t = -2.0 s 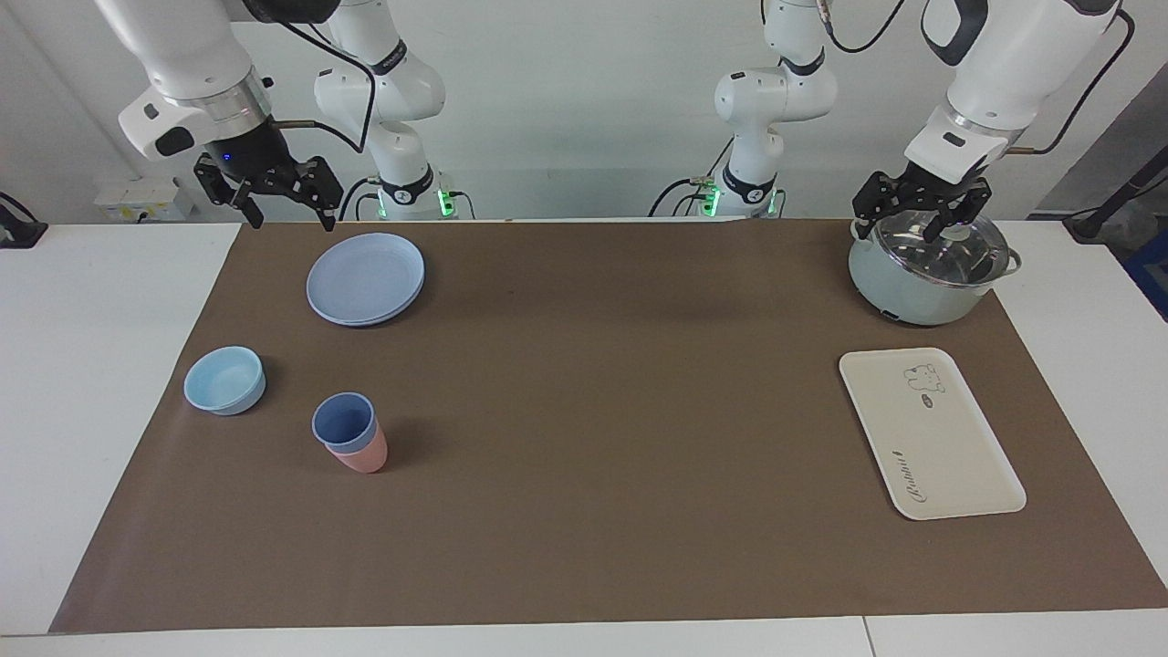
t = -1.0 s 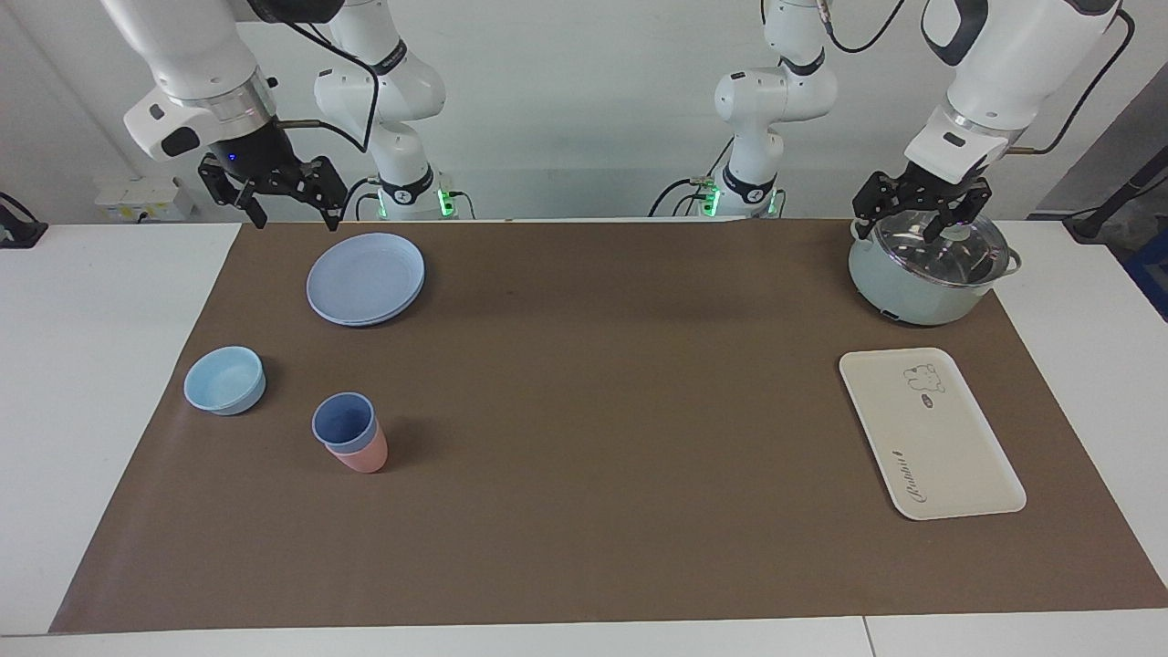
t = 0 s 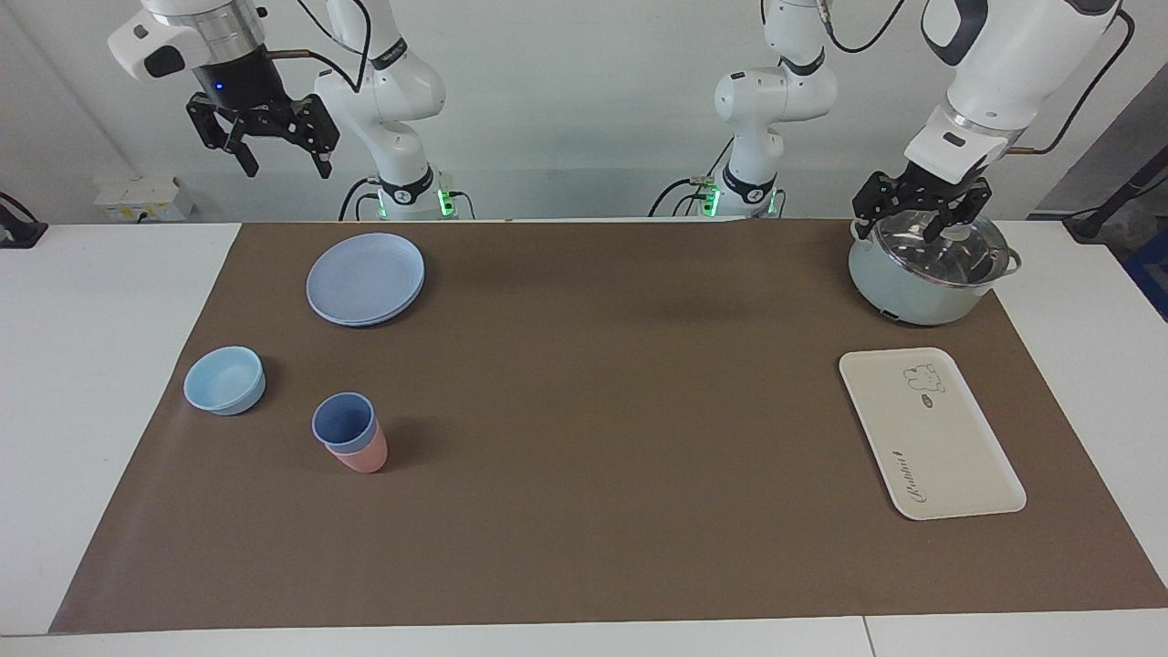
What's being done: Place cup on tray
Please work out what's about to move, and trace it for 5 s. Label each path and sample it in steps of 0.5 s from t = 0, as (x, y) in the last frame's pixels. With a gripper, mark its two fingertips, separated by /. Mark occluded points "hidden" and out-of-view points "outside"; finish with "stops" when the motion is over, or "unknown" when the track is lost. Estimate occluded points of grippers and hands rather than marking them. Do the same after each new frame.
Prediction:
blue cup: (349, 429) (349, 429) (349, 429) (349, 429) (349, 429) (349, 429) (349, 429) (349, 429) (387, 411) (498, 355) (535, 342)
pink cup: (356, 440) (356, 440) (356, 440) (356, 440) (356, 440) (356, 440) (356, 440) (357, 440) (390, 424) (491, 377) (526, 364)
robot's left gripper: (865, 233)/(928, 236) (865, 233)/(928, 236) (865, 233)/(928, 236) (865, 233)/(928, 236) (865, 233)/(928, 236) (865, 233)/(928, 236) (865, 233)/(928, 236) (867, 236)/(929, 238) (876, 246)/(938, 248) (856, 266)/(892, 259) (674, 263)/(718, 263)
robot's right gripper: (257, 172)/(325, 173) (251, 191)/(316, 195) (244, 299)/(288, 323) (263, 391)/(283, 430) (283, 439)/(289, 485) (320, 445)/(320, 492) (346, 435)/(345, 484) (352, 426)/(353, 473) (397, 422)/(398, 460) (490, 365)/(498, 401) (545, 347)/(555, 384)

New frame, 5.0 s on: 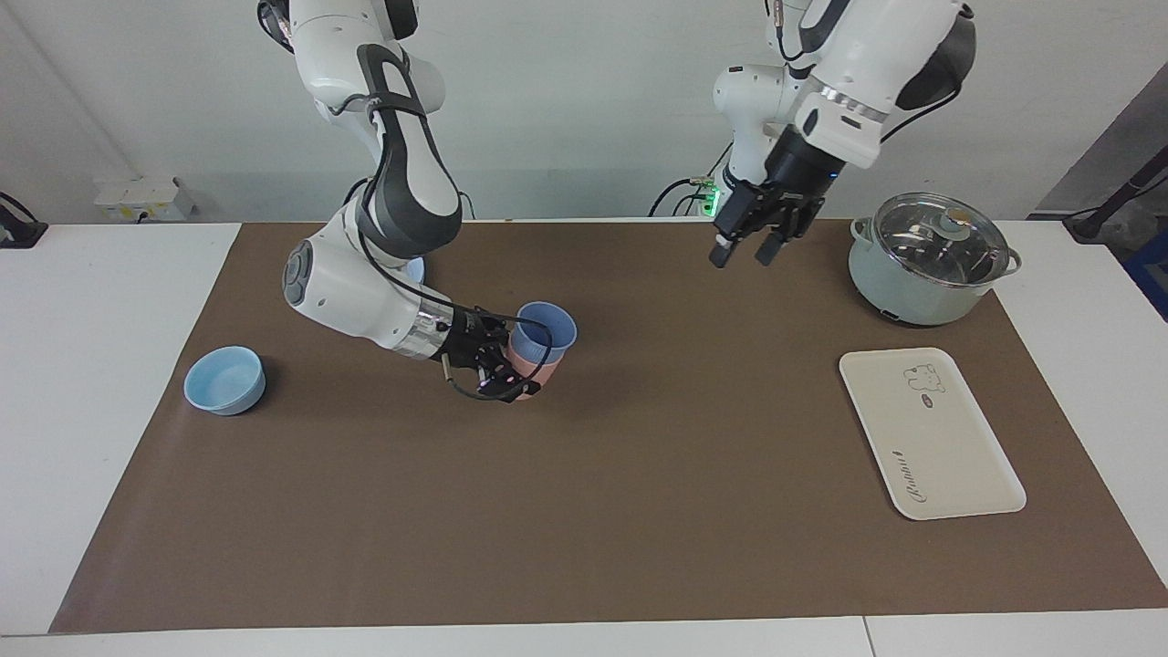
blue cup: (538, 341) (602, 327) (601, 327) (601, 326) (623, 303) (762, 296) (915, 344) (947, 396) (938, 409) stops
pink cup: (529, 363) (591, 352) (590, 352) (589, 352) (578, 355) (490, 381) (387, 411) (370, 419) (363, 423) stops
robot's left gripper: (662, 266)/(707, 265) (604, 290)/(649, 287) (611, 314)/(646, 310) (624, 319)/(626, 318) (652, 275)/(655, 275) (794, 284)/(796, 284) (948, 333)/(950, 333) (974, 387)/(975, 386) (957, 399)/(972, 393) (971, 358)/(1012, 348) (859, 319)/(920, 320)
robot's right gripper: (552, 346)/(562, 383) (584, 340)/(594, 375) (583, 341)/(592, 376) (583, 341)/(592, 376) (573, 345)/(581, 381) (492, 371)/(487, 412) (398, 402)/(388, 443) (388, 410)/(376, 451) (379, 415)/(365, 455) (364, 418)/(347, 462) (304, 415)/(320, 446)

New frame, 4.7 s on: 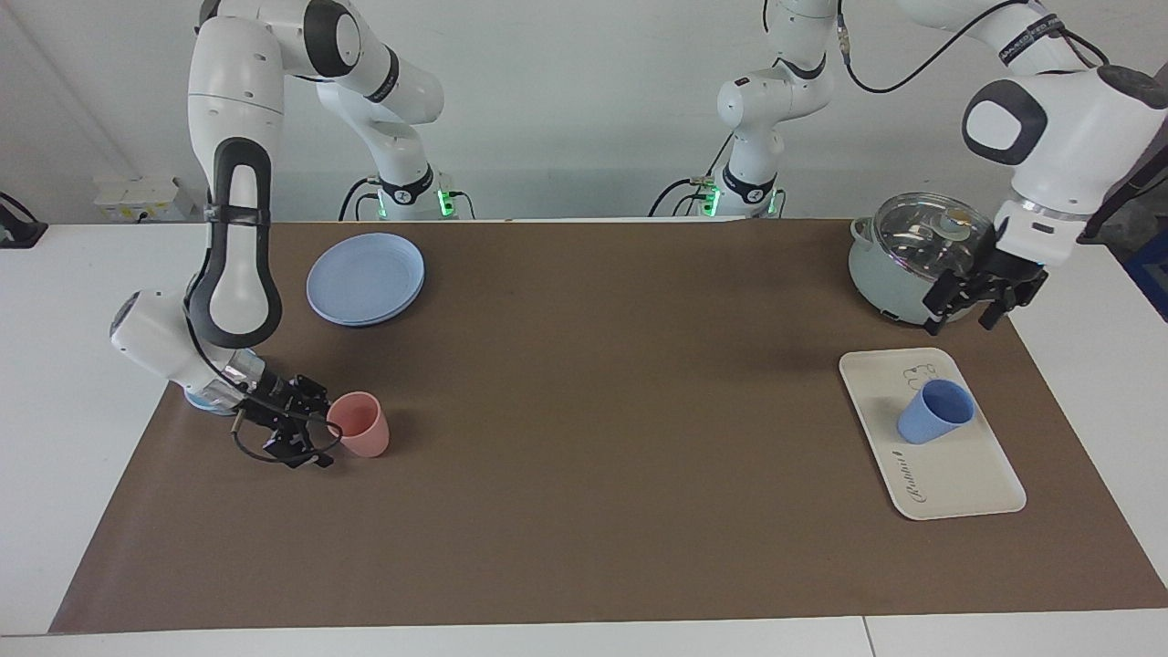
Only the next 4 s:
robot's left gripper: (940, 331)/(990, 325) (849, 304)/(911, 306) (875, 226)/(943, 228) (870, 242)/(937, 246) (867, 242)/(934, 246) (862, 255)/(927, 258) (857, 247)/(921, 251) stops
robot's right gripper: (342, 422)/(333, 463) (287, 408)/(319, 430) (284, 378)/(336, 381) (279, 326)/(339, 325) (239, 272)/(307, 273) (251, 258)/(320, 258) (251, 247)/(321, 247) stops

